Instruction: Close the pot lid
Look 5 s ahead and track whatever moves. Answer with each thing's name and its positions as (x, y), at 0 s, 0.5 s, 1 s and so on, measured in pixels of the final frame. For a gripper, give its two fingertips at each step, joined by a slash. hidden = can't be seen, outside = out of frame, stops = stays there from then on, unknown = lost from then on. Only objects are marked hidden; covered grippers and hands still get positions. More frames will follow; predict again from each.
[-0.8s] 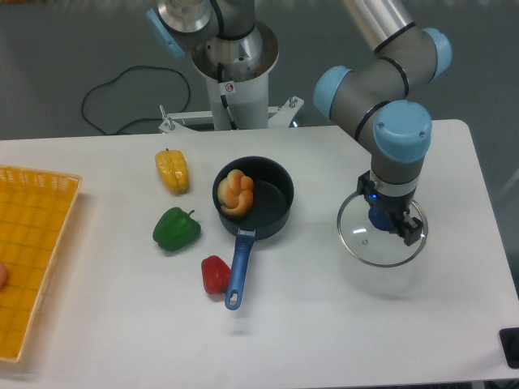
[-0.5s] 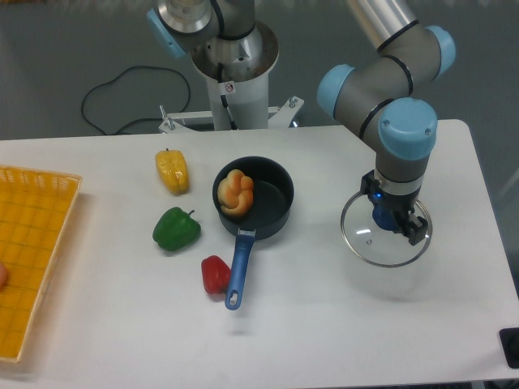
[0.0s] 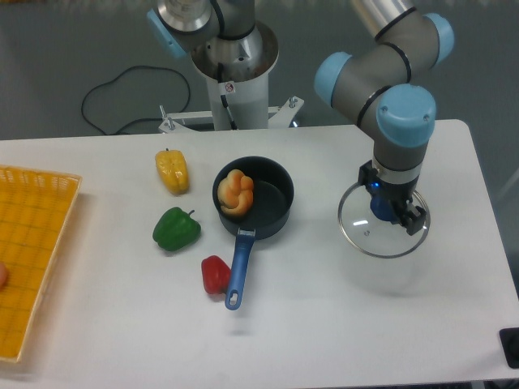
glass lid with blue knob: (384, 219) (362, 199) (334, 191) (304, 181) (272, 169) (263, 173) (255, 178) (251, 182) (251, 183) (252, 186) (252, 190)
gripper: (399, 226)/(380, 207) (375, 207)/(358, 188) (348, 194)/(331, 175) (313, 188)/(297, 169) (282, 174)/(268, 157) (270, 180)/(256, 164) (261, 185)/(248, 168) (259, 189)/(246, 172) (260, 190)/(247, 174) (260, 191)/(247, 175) (261, 196)/(248, 179)

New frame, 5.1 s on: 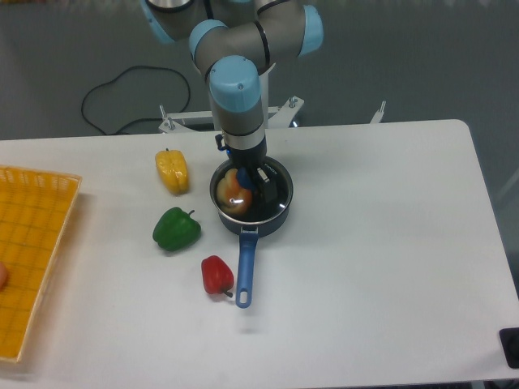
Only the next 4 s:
gripper: (261, 196)/(247, 179) (259, 197)/(246, 180) (262, 195)/(248, 179) (262, 195)/(249, 178) (262, 197)/(246, 175) (269, 200)/(246, 172) (271, 182)/(247, 154) (307, 168)/(276, 142) (396, 189)/(358, 165)

